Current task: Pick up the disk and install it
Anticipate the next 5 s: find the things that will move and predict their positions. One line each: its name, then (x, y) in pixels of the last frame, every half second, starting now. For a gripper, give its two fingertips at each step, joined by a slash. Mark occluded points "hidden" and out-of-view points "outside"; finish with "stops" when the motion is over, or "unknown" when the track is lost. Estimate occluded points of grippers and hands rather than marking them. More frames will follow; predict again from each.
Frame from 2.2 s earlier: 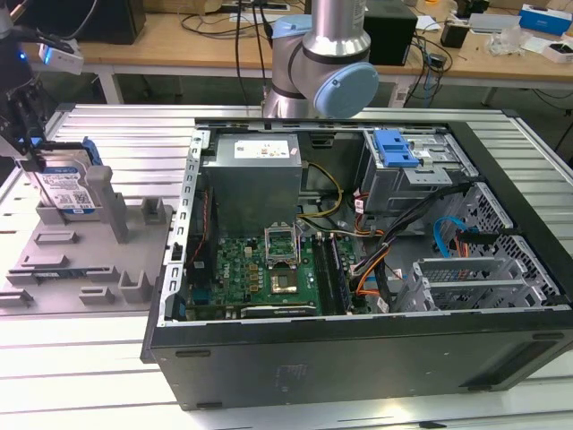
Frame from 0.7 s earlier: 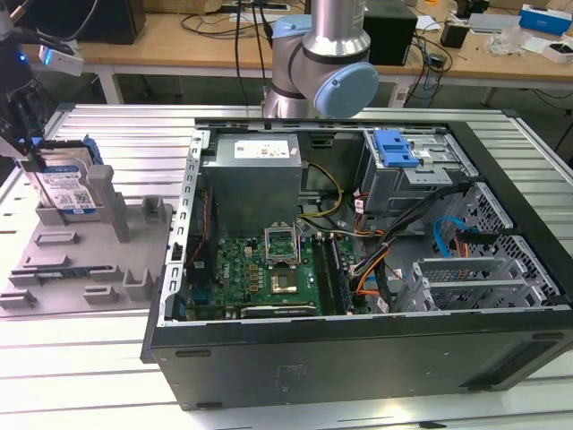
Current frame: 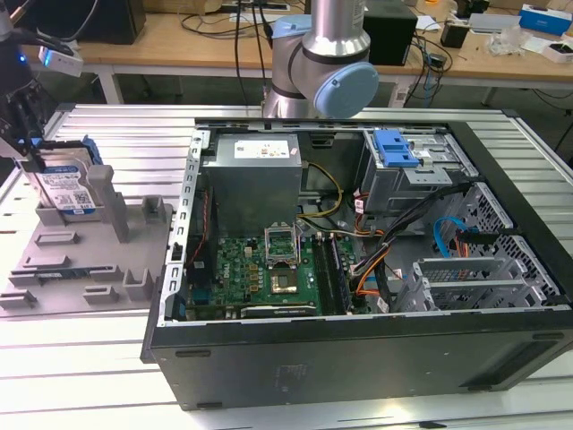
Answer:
hard disk in blue caddy: (66, 181) (66, 181) (66, 181) (66, 180) (63, 175) (58, 168) (52, 158) (47, 146) (40, 132) (32, 111) (22, 88)
gripper: (40, 162)/(34, 173) (40, 162)/(34, 173) (40, 162)/(34, 173) (40, 161)/(34, 173) (37, 156)/(31, 167) (32, 147)/(25, 158) (25, 134)/(18, 145) (20, 124)/(12, 135) (12, 109)/(4, 119) outside outside

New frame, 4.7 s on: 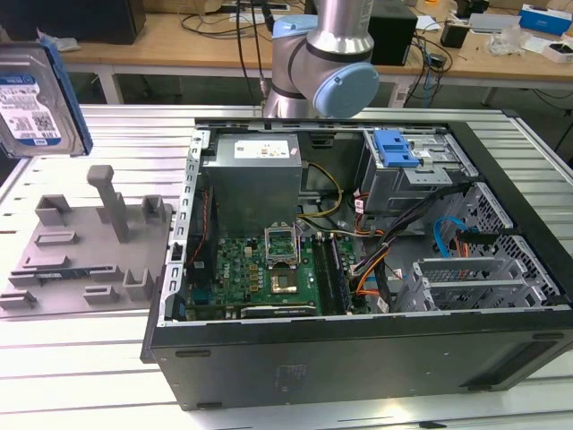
hard disk in blue caddy: (29, 102) (18, 78) (10, 61) (2, 42) (1, 41) (4, 43) (10, 47) (16, 51) (27, 58) (40, 67) (54, 77)
gripper: outside outside outside outside outside outside outside outside outside outside (10, 39)/outside

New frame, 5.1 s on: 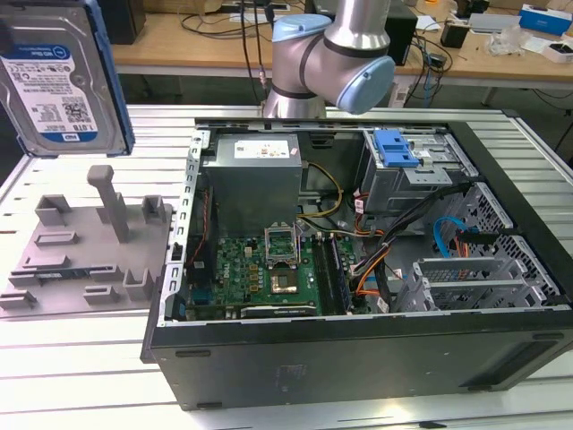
hard disk in blue caddy: (56, 79) (76, 89) (97, 97) (119, 104) (148, 112) (176, 119) (207, 127) (239, 134) (270, 142) (302, 150) (339, 158)
gripper: (15, 41)/(3, 53) (36, 52)/(25, 64) (59, 59)/(49, 72) (87, 66)/(79, 80) (115, 73)/(108, 87) (144, 80)/(139, 95) (174, 87)/(171, 103) (202, 93)/(201, 110) (236, 102)/(238, 119) (271, 110)/(275, 128) (307, 117)/(313, 136)

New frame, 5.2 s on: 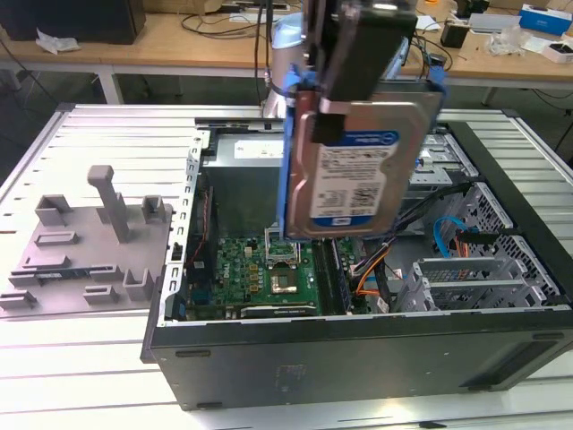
hard disk in blue caddy: (355, 161) (383, 163) (417, 166) (450, 169) (479, 173) (494, 177) (507, 181) (514, 183) stops
gripper: (321, 119)/(328, 138) (353, 123)/(362, 142) (389, 127)/(401, 146) (423, 130)/(437, 149) (452, 134)/(468, 153) (468, 140)/(484, 159) (480, 144)/(497, 163) (487, 145)/(503, 164) stops

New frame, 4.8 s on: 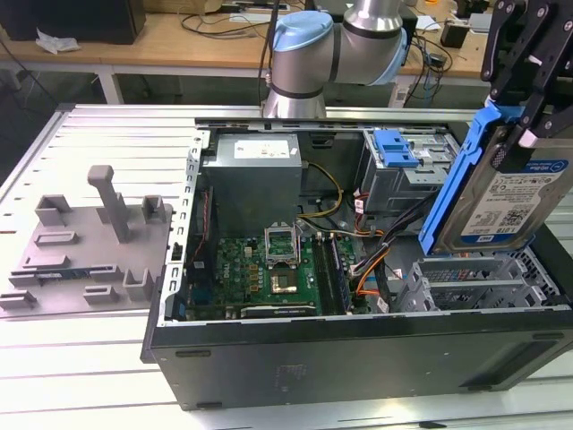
hard disk in blue caddy: (514, 183) (520, 183) (523, 185) (523, 188) (522, 190) (521, 193) (520, 197) (518, 200) (518, 203) stops
gripper: (487, 145)/(504, 164) (494, 145)/(511, 164) (497, 146)/(514, 165) (497, 147)/(515, 166) (496, 151)/(513, 170) (494, 155)/(511, 174) (493, 159)/(510, 178) (492, 163)/(509, 182) (491, 166)/(508, 185) (490, 168)/(506, 188) (489, 170)/(505, 190)

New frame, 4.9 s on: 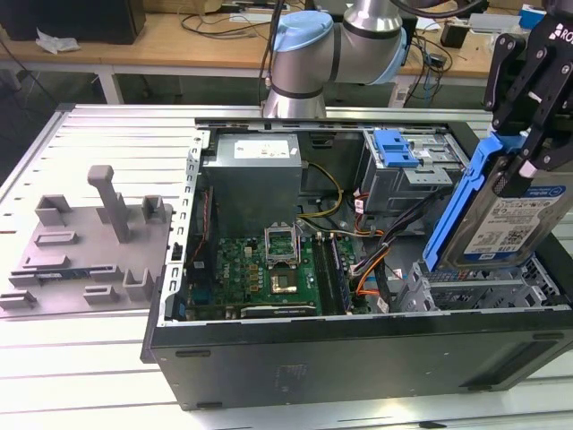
hard disk in blue caddy: (517, 206) (515, 208) (514, 210) (512, 213) (510, 217) (506, 223) (503, 228) (500, 233) (495, 241) (490, 250) (481, 261)
gripper: (489, 170)/(506, 189) (489, 172)/(505, 191) (488, 174)/(504, 194) (487, 178)/(503, 198) (485, 182)/(500, 202) (481, 189)/(496, 209) (478, 194)/(493, 214) (475, 200)/(489, 220) (471, 206)/(485, 226) (467, 215)/(480, 235) (461, 224)/(474, 244)

